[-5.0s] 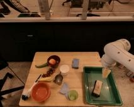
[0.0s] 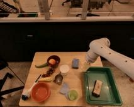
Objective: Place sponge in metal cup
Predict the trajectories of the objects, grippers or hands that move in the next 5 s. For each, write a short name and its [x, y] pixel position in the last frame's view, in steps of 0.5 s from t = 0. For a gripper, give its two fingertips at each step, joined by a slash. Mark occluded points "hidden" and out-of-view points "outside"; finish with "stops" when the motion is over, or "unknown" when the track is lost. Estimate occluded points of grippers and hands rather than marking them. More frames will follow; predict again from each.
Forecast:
robot's right gripper: [84, 71]/[85, 58] [81, 71]/[82, 59] [78, 69]/[79, 61] [74, 66]/[74, 65] [74, 68]/[74, 62] [78, 67]/[75, 55] [80, 66]/[74, 54] [80, 63]/[72, 53] [80, 62]/[71, 53] [82, 61]/[71, 53] [83, 61]/[72, 54]

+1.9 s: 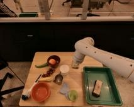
robot's right gripper: [73, 68]/[73, 64] [77, 67]/[75, 56] [80, 66]/[74, 54] [80, 64]/[72, 53] [80, 62]/[71, 53] [81, 62]/[71, 53] [83, 61]/[72, 53] [84, 61]/[73, 54] [84, 60]/[73, 53] [83, 61]/[72, 55] [82, 63]/[71, 58]

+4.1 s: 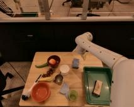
robot's right gripper: [84, 60]/[73, 53] [83, 62]/[72, 56] [82, 64]/[71, 59] [83, 65]/[72, 61] [82, 66]/[71, 61] [82, 66]/[71, 62] [81, 66]/[73, 63] [79, 66]/[73, 63] [76, 63]/[75, 63] [75, 62]/[75, 62] [74, 62]/[73, 62]

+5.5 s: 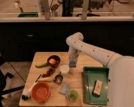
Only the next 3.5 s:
blue sponge: [73, 63] [70, 64] [66, 65] [63, 65] [60, 67] [59, 68] stops
robot's right gripper: [73, 62]/[72, 62] [70, 63]/[69, 63] [67, 63]/[66, 63] [63, 65]/[62, 65] [61, 66]/[60, 66] [59, 67]/[58, 67] [58, 68]/[57, 68] [58, 68]/[58, 69]

